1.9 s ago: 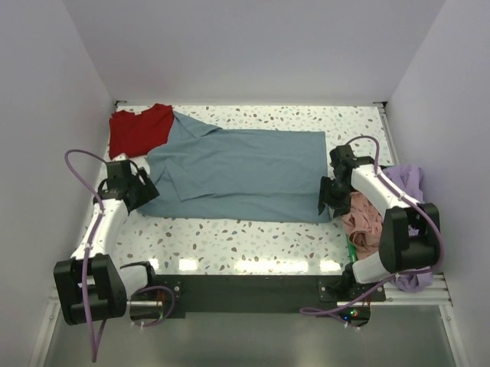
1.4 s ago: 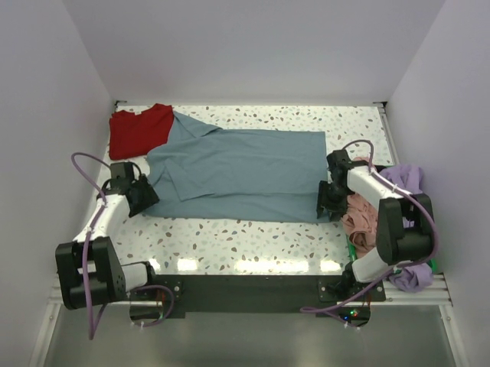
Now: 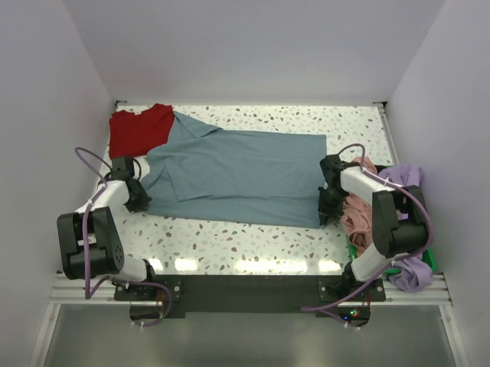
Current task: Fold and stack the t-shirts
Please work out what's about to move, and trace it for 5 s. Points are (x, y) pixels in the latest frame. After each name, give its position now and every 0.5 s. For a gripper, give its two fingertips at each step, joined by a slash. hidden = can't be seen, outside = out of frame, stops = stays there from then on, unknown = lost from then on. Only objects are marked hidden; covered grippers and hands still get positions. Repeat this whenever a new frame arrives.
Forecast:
blue-grey t-shirt: (234, 175) (234, 179) (234, 181) (233, 184) stops
robot's left gripper: (144, 208)/(145, 208) (142, 207)/(142, 206) (142, 206)/(142, 206) (137, 212)/(143, 208) (144, 203)/(154, 199) (180, 207)/(185, 205) (174, 211)/(179, 209) (176, 211)/(181, 209) (179, 209)/(180, 209) (185, 196)/(186, 196) (198, 186)/(199, 186)
robot's right gripper: (323, 224)/(323, 224) (323, 230)/(324, 230) (324, 232)/(325, 232) (322, 235)/(332, 236) (313, 223)/(329, 225) (302, 216)/(317, 218) (303, 220)/(318, 222) stops

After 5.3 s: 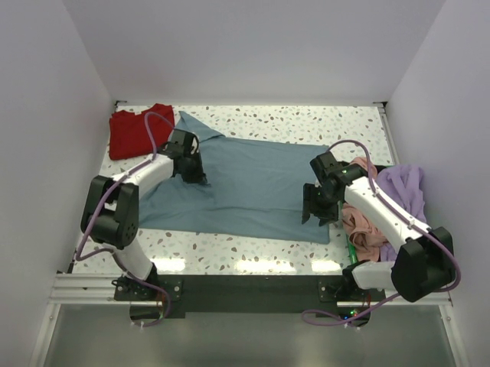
blue-grey t-shirt: (232, 186) (232, 186) (232, 186) (232, 186) (232, 189) (231, 196) (230, 200) (230, 200) (230, 202) (230, 208) (230, 213)
robot's left gripper: (205, 181)/(206, 181) (210, 180)/(215, 179) (199, 162)/(222, 156) (182, 198)/(204, 190) (178, 204)/(199, 193) (173, 220)/(193, 206) (171, 211)/(192, 198) (180, 209)/(200, 198) (178, 213)/(198, 202) (178, 220)/(198, 208) (176, 227)/(196, 213)
robot's right gripper: (303, 222)/(318, 224) (302, 222)/(318, 225) (295, 214)/(310, 215) (287, 211)/(301, 212) (288, 222)/(302, 223) (289, 230)/(303, 232) (287, 220)/(302, 221) (288, 226)/(302, 227) (288, 228)/(302, 229) (289, 232)/(303, 234) (290, 237)/(304, 239)

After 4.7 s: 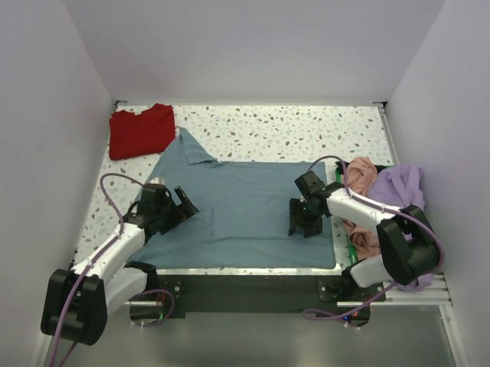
robot's left gripper: (177, 224)/(197, 211) (176, 228)/(196, 215) (174, 228)/(196, 214) (177, 196)/(199, 184) (173, 194)/(196, 182) (172, 196)/(195, 185) (172, 197)/(194, 186) (170, 194)/(193, 183) (169, 152)/(185, 146) (183, 141)/(193, 138) (182, 133)/(192, 129)
robot's right gripper: (290, 235)/(304, 236) (291, 239)/(305, 241) (293, 242)/(308, 244) (291, 199)/(309, 199) (311, 172)/(323, 173) (317, 168)/(329, 168) (320, 167)/(330, 168) (322, 168)/(326, 168) (324, 170)/(325, 170) (324, 173)/(325, 173) (323, 174)/(324, 174)

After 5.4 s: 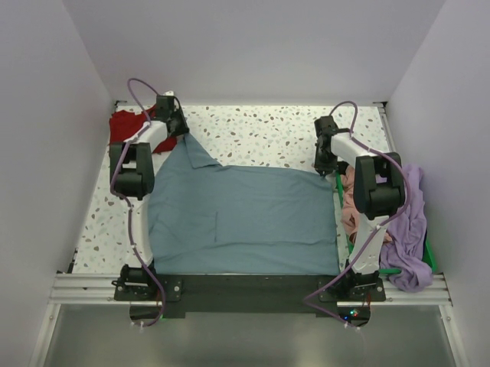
blue-grey t-shirt: (237, 216) (236, 216) (236, 211) (234, 206) (232, 210) (230, 218) (230, 224) (231, 228) stops
robot's left gripper: (184, 131)/(188, 130) (186, 132)/(186, 132) (185, 118)/(185, 118) (176, 111)/(176, 111) (165, 133)/(165, 133) (155, 155)/(155, 155) (149, 176)/(150, 176) (148, 190)/(148, 189) (148, 196)/(148, 196) (147, 199)/(147, 198) (148, 204)/(148, 204)
robot's right gripper: (323, 175)/(324, 175) (322, 176)/(323, 176) (322, 167)/(322, 167) (323, 154)/(323, 154) (325, 169)/(326, 169) (325, 189)/(326, 189) (329, 202)/(330, 202) (332, 212)/(333, 212) (334, 217)/(334, 217) (336, 223)/(337, 223) (333, 230)/(344, 230)

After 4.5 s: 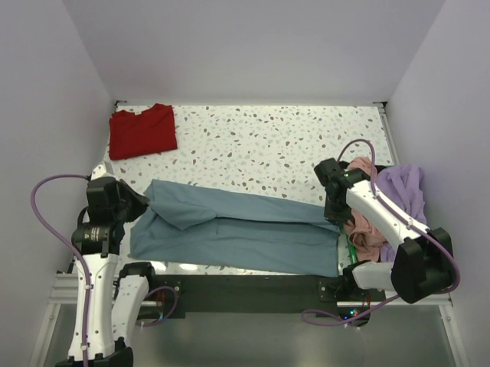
robot's left gripper: (147, 199)/(147, 199) (149, 205)/(149, 205) (155, 208)/(155, 208) (157, 197)/(157, 197) (157, 195)/(157, 195) (156, 195)/(157, 195) (155, 194)/(156, 194) (153, 194)/(154, 194) (153, 203)/(153, 203) (155, 219)/(155, 219) (158, 230)/(160, 229)
robot's right gripper: (336, 223)/(337, 223) (332, 230)/(345, 231) (283, 210)/(296, 208) (197, 234)/(204, 230) (178, 239)/(183, 235) (175, 236)/(181, 232) (180, 233)/(183, 231) (183, 233)/(183, 233) (187, 232)/(187, 232) (201, 241)/(201, 241) (206, 244)/(206, 244)

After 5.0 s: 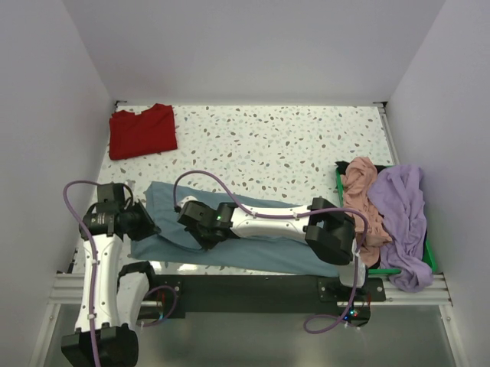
blue-grey t-shirt: (231, 232) (231, 232) (231, 232) (231, 232) (233, 225) (234, 222) (236, 220) (242, 216) (254, 207) (259, 197) (254, 192)
robot's left gripper: (158, 230)/(160, 229) (155, 238)/(163, 233) (161, 217)/(168, 212) (178, 221)/(184, 216) (181, 210)/(187, 206) (173, 183)/(181, 179) (178, 205)/(185, 201) (190, 199)/(196, 194) (214, 176)/(220, 173) (223, 152)/(229, 150) (229, 140)/(235, 139)
robot's right gripper: (206, 244)/(206, 244) (208, 245)/(208, 245) (209, 249)/(215, 243) (237, 228)/(249, 221) (282, 223)/(296, 221) (281, 215)/(295, 213) (278, 221)/(292, 218) (281, 227)/(295, 225) (290, 236)/(305, 235) (286, 237)/(301, 237) (269, 240)/(284, 239)

